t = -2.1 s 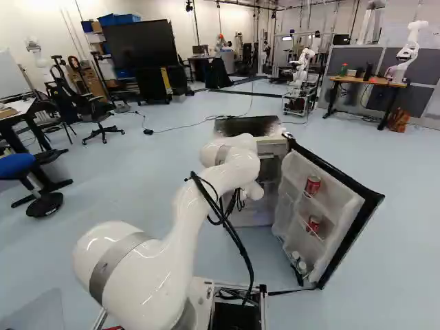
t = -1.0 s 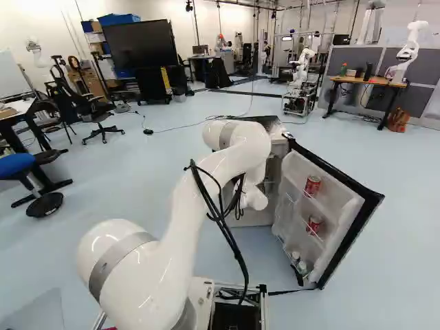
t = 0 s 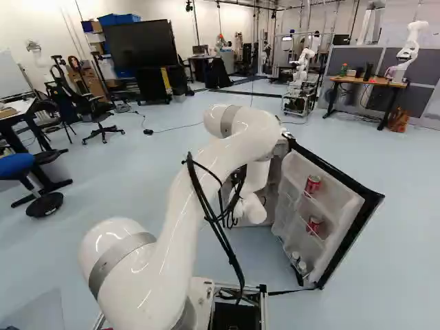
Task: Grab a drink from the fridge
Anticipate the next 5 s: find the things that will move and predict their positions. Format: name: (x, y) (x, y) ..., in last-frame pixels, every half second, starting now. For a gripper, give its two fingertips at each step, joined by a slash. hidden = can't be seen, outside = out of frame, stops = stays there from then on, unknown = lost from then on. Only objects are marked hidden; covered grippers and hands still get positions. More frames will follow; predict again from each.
black gripper with orange fingertips: (243, 187)/(254, 187) (241, 189)/(253, 189) (240, 190)/(252, 190) (239, 190)/(251, 190) (238, 185)/(251, 185) (237, 180)/(250, 180) (237, 175)/(250, 175) (237, 169)/(251, 169) (237, 164)/(251, 164) (239, 155)/(252, 155) (240, 147)/(253, 147)

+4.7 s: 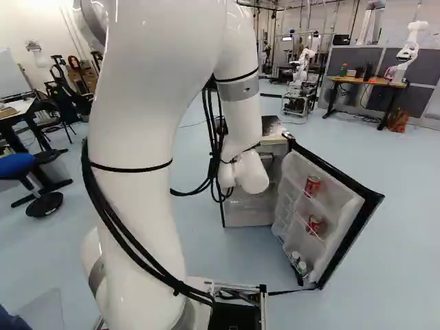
black gripper with orange fingertips: (239, 151)/(253, 151) (241, 144)/(254, 144) (241, 139)/(253, 139) (241, 133)/(253, 133) (240, 132)/(253, 132) (239, 130)/(254, 130) (235, 129)/(256, 129) (233, 128)/(262, 128) (237, 126)/(269, 127) (255, 120)/(291, 118) (278, 111)/(314, 106)

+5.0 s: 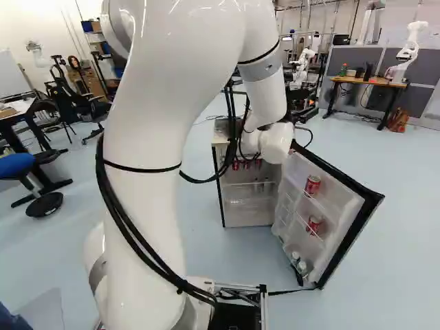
black gripper with orange fingertips: (278, 111)/(314, 106) (301, 109)/(337, 109) (318, 109)/(353, 113) (327, 112)/(359, 118) (335, 116)/(364, 123) (332, 128)/(362, 137) (329, 140)/(359, 151) (325, 150)/(357, 164) (323, 159)/(355, 175) (325, 161)/(357, 175) (326, 162)/(358, 177)

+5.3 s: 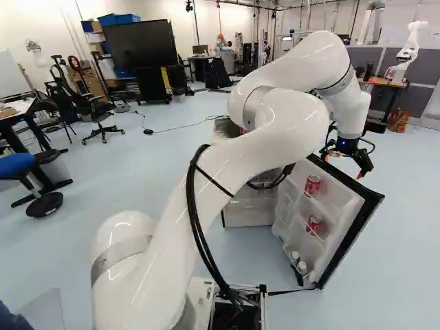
black mini fridge door: (322, 212) (318, 213) (313, 215) (304, 217) (295, 217) (287, 216) (281, 216) (275, 215) (269, 213) (263, 211) (258, 209)
black gripper with orange fingertips: (327, 163)/(357, 179) (324, 166)/(357, 185) (322, 170)/(356, 192) (321, 180)/(353, 200) (316, 189)/(351, 209) (311, 200)/(350, 220) (306, 209)/(349, 228) (300, 216)/(347, 231) (293, 219)/(340, 229) (291, 216)/(338, 222) (290, 211)/(337, 214)

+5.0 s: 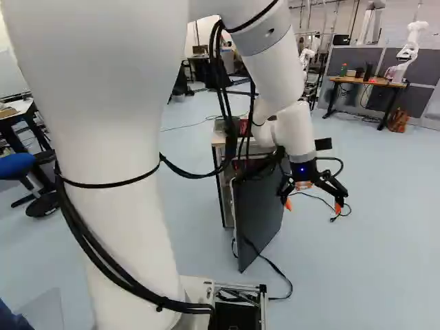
black mini fridge door: (258, 209) (257, 204) (257, 201) (257, 199) (256, 198) (255, 196) (253, 191) (252, 188) stops
black gripper with orange fingertips: (291, 211)/(338, 214) (280, 208)/(322, 204) (267, 197)/(304, 190) (255, 187)/(289, 178) (247, 180)/(278, 170) (242, 175)/(270, 165) (238, 169)/(265, 158) (236, 166)/(262, 155) (235, 165)/(261, 154) stops

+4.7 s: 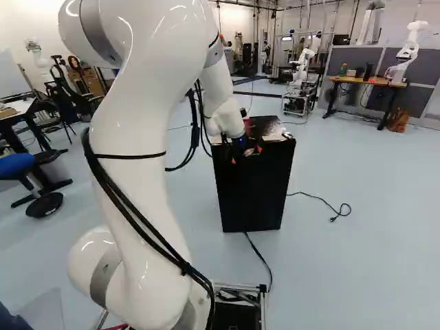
black gripper with orange fingertips: (234, 164)/(261, 153) (231, 165)/(258, 154) (227, 166)/(256, 155) (221, 159)/(251, 149) (217, 145)/(247, 138) (220, 134)/(248, 131) (223, 132)/(251, 130) (228, 130)/(256, 129) (231, 128)/(259, 128) (233, 127)/(260, 126) (239, 127)/(251, 126)

